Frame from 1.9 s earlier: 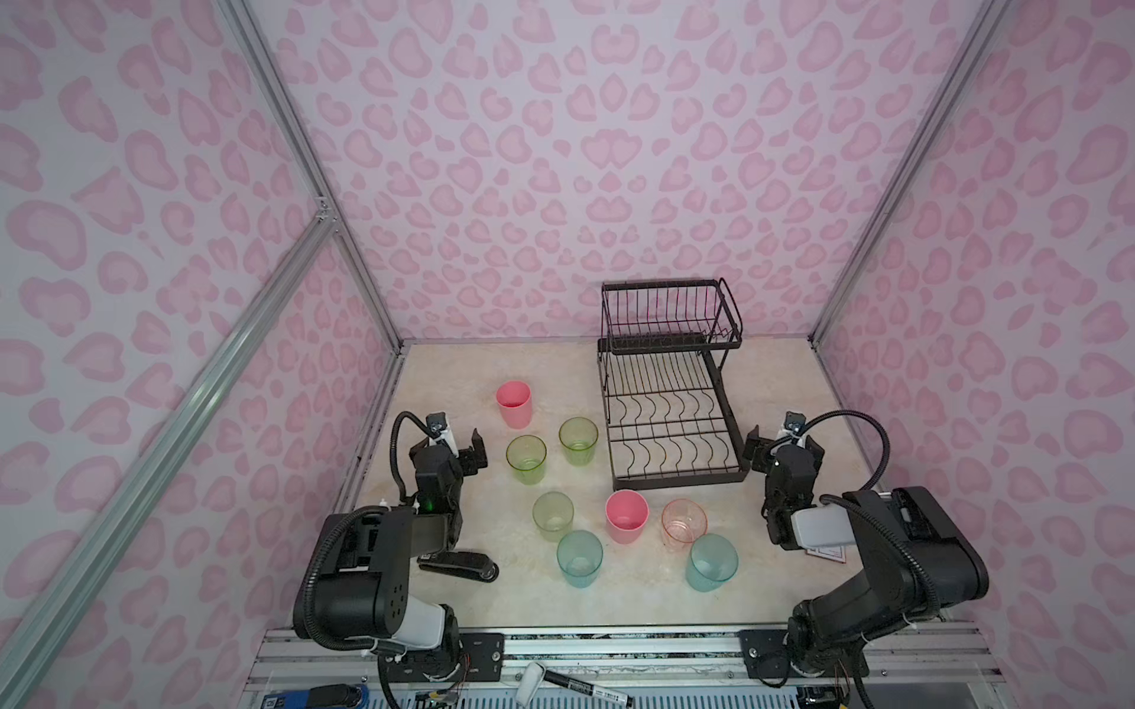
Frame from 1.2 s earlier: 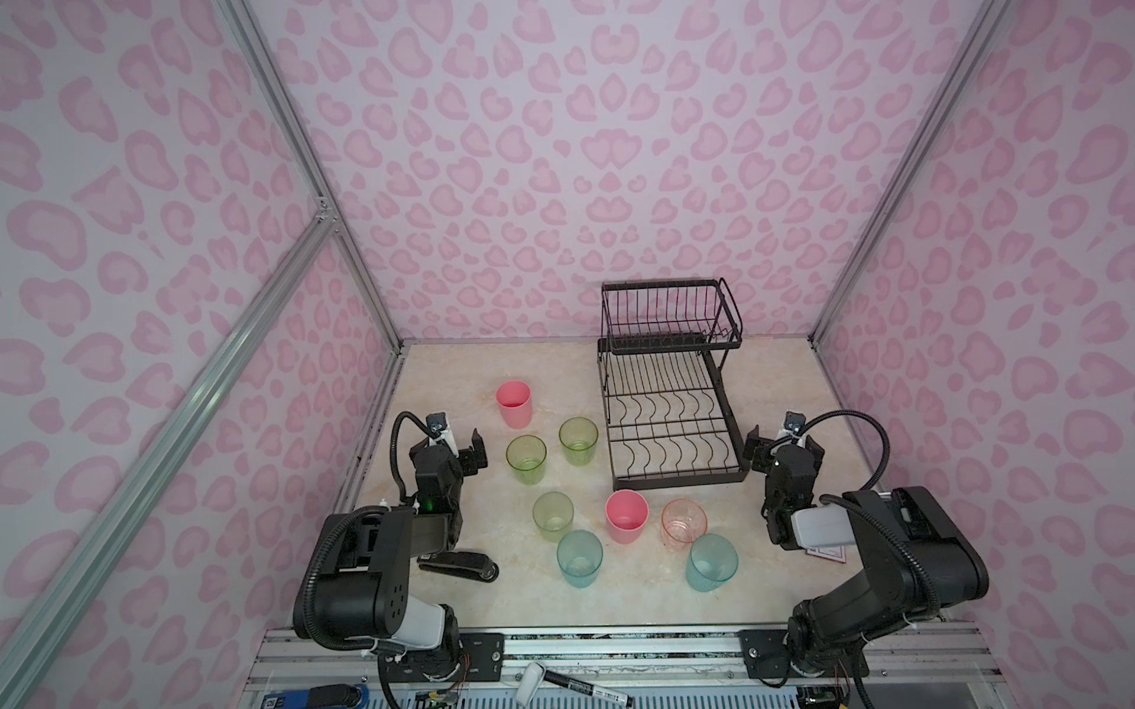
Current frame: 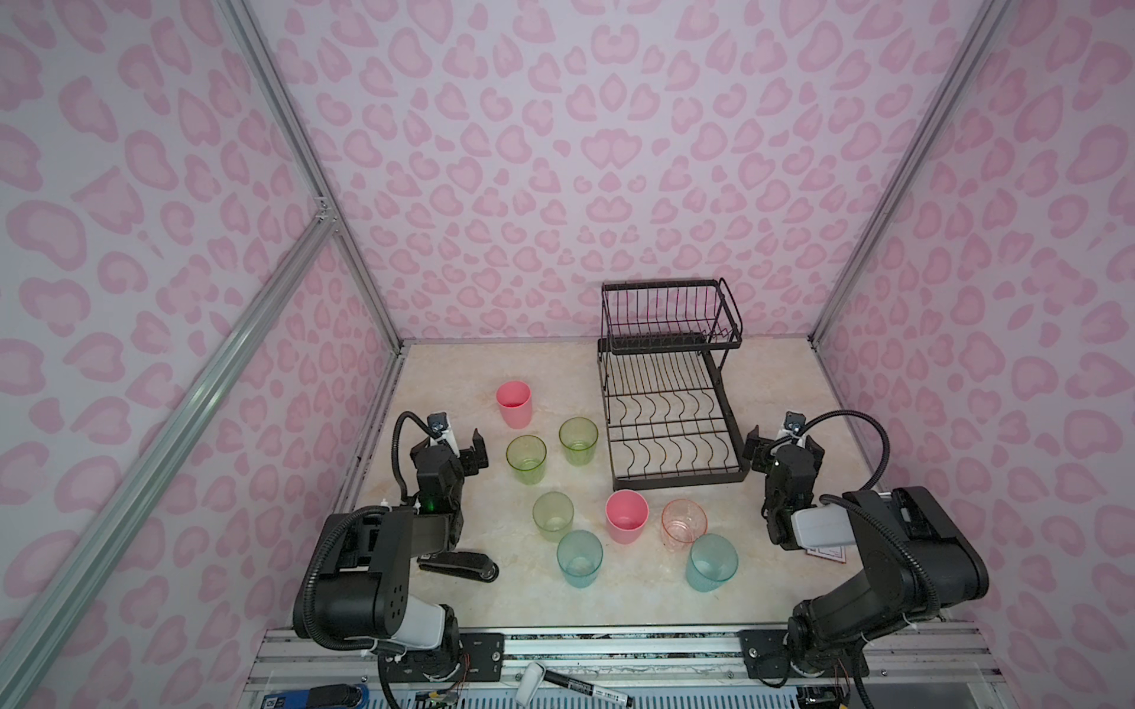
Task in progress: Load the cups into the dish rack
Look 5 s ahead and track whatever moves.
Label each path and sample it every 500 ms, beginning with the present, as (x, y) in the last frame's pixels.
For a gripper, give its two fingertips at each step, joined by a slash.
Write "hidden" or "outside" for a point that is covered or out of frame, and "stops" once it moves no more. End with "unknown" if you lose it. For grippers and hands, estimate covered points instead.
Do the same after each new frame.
robot's left gripper: (432, 438)/(476, 432) (433, 438)/(476, 432) (424, 418)/(468, 408) (421, 404)/(462, 389) (448, 396)/(485, 383) (476, 402)/(509, 392) (483, 402)/(509, 396) (489, 398)/(507, 395) (493, 402)/(503, 399) (496, 403)/(501, 402) (499, 394)/(501, 393)
robot's right gripper: (759, 429)/(806, 439) (755, 430)/(803, 440) (761, 428)/(809, 439) (778, 401)/(828, 419) (766, 383)/(814, 400) (741, 377)/(785, 388) (710, 386)/(751, 391) (702, 390)/(741, 393) stops

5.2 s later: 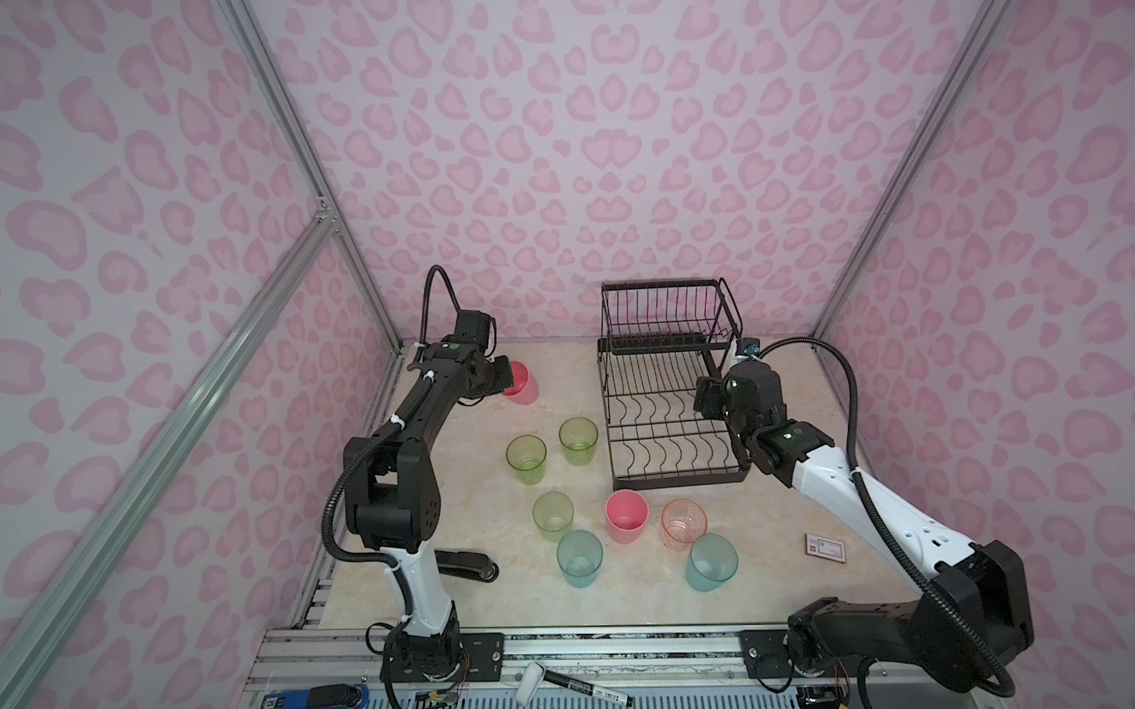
pink plastic cup: (518, 381) (532, 358) (539, 321) (560, 294) (584, 293) (604, 299) (616, 301) (625, 303) (626, 303) (635, 311) (656, 339)
robot's left gripper: (500, 384)/(502, 383) (512, 360)/(514, 359) (520, 325)/(521, 324) (540, 297)/(541, 296) (564, 300)/(565, 299) (586, 305)/(587, 304) (602, 307)/(603, 307) (613, 308)/(614, 308) (615, 307)/(617, 305) (613, 307)/(619, 302) (603, 312)/(616, 303)
robot's right gripper: (698, 380)/(736, 384) (682, 365)/(721, 368) (652, 325)/(688, 330) (627, 288)/(653, 304) (638, 269)/(644, 297) (639, 275)/(641, 306) (638, 277)/(638, 309) (639, 276)/(638, 307) (640, 277)/(639, 304) (649, 273)/(649, 299) (677, 283)/(682, 307)

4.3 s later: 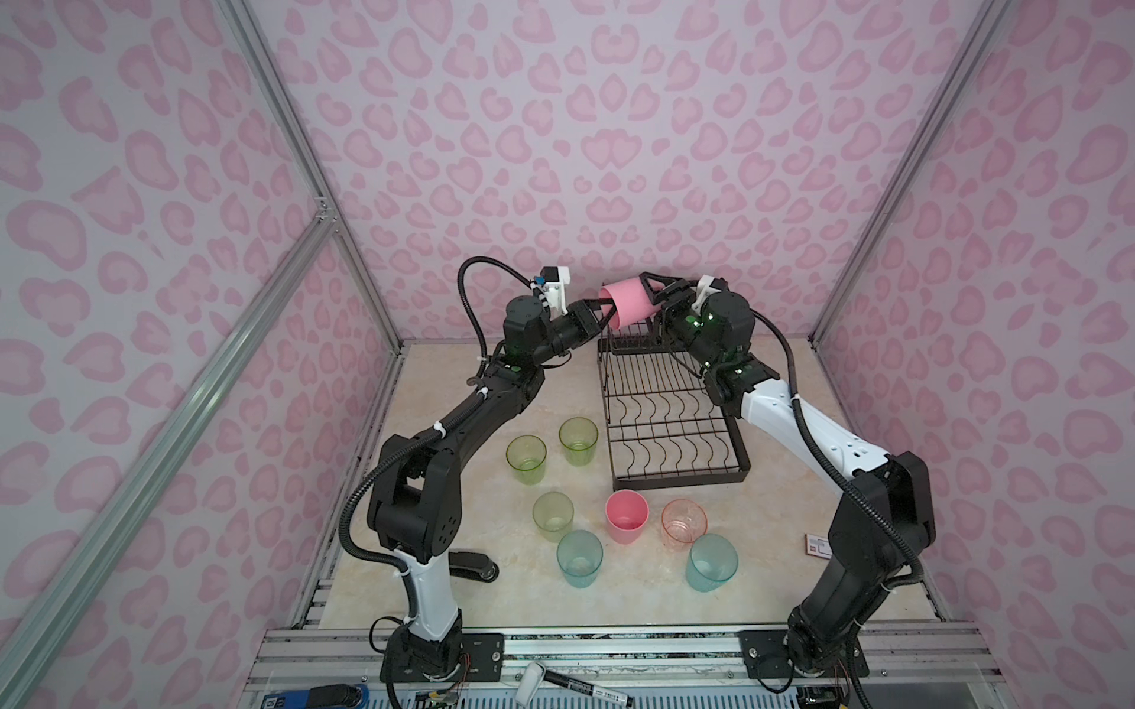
pink plastic cup: (628, 301) (649, 330) (671, 358) (689, 384) (694, 392) (696, 392) (694, 383) (691, 385) stops
robot's left gripper: (614, 306)/(619, 302) (608, 313)/(619, 305) (590, 318)/(608, 310) (529, 331)/(559, 323) (509, 367)/(543, 363) stops
robot's right gripper: (643, 275)/(643, 302) (664, 282)/(667, 307) (693, 302)/(709, 321) (678, 379)/(709, 380) (685, 396)/(716, 394) (684, 382)/(712, 380) (685, 374)/(713, 371) (681, 376)/(709, 374) (678, 374)/(706, 372) (679, 378)/(708, 376) (679, 386)/(710, 384)

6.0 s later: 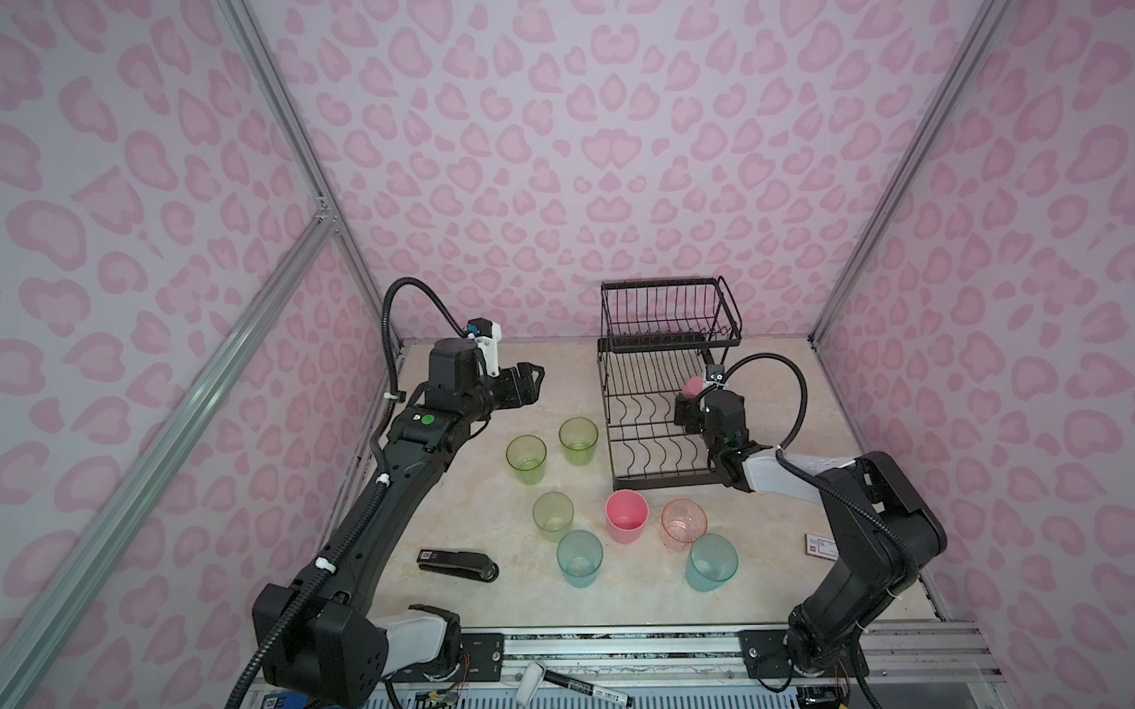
translucent green cup: (525, 457) (525, 457) (525, 457) (525, 457) (526, 458) (527, 459) (526, 453) (532, 429) (557, 394) (590, 347) (620, 314)
robot's left gripper: (508, 375)/(542, 371) (509, 377)/(543, 373) (513, 385)/(543, 380) (512, 423)/(539, 421) (504, 446)/(528, 445) (500, 459)/(517, 458) (510, 456)/(513, 455) (500, 437)/(502, 436) (531, 399)/(532, 398) (568, 358)/(569, 357) (598, 320)/(599, 319)
robot's right gripper: (681, 395)/(722, 394) (687, 400)/(729, 401) (690, 415)/(729, 419) (680, 432)/(716, 433) (676, 434)/(712, 433) (665, 434)/(700, 431) (658, 433)/(694, 429) (651, 426)/(686, 422) (640, 407)/(674, 411) (666, 350)/(681, 375) (697, 291)/(694, 323)

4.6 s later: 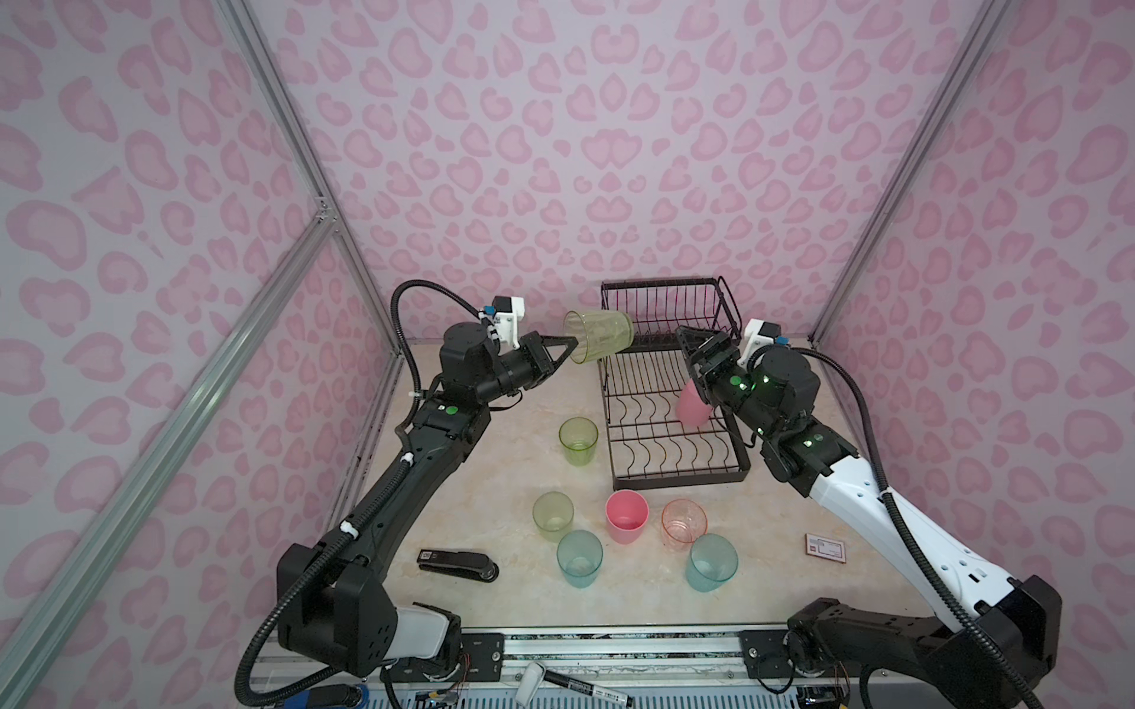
translucent green cup: (599, 333) (625, 310) (632, 310) (635, 311) (636, 312) (636, 314) (634, 318) stops
robot's left gripper: (576, 342)/(577, 341) (603, 318)/(603, 317) (610, 317)/(611, 316) (614, 318)/(614, 317) (616, 319)/(616, 318) stops
robot's right gripper: (678, 328)/(687, 356) (692, 284)/(687, 316) (668, 284)/(664, 316) (653, 287)/(651, 319) (652, 287)/(650, 315) (655, 292)/(654, 317) (652, 295)/(654, 318) (649, 303)/(656, 324) stops

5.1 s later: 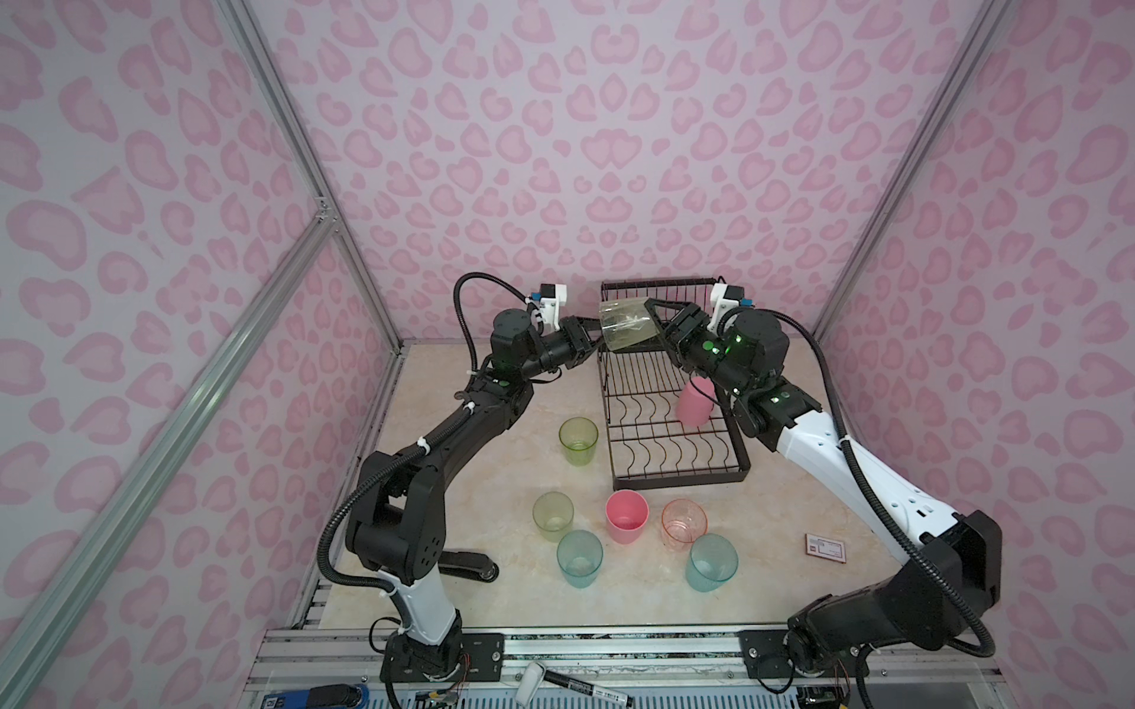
translucent green cup: (630, 323) (631, 321) (629, 321) (627, 323) (625, 325) (622, 323) (622, 323) (628, 325) (631, 329) (639, 340) (654, 356)
robot's left gripper: (615, 328)/(617, 324) (613, 328)/(616, 324) (608, 327)/(612, 321) (604, 325)/(609, 321) (605, 329)/(611, 329) (602, 326)/(604, 326) (602, 328)/(604, 328) (609, 331)/(610, 331) (612, 333)/(615, 333) (608, 332)/(618, 333) (594, 342)/(608, 342)
robot's right gripper: (647, 304)/(653, 324) (652, 300)/(656, 320) (650, 300)/(653, 320) (646, 302)/(648, 323) (643, 304)/(644, 325) (640, 300)/(640, 322) (639, 298)/(640, 324) (636, 296)/(638, 325) (636, 300)/(637, 319) (640, 300)/(645, 319) (658, 326)/(674, 338)

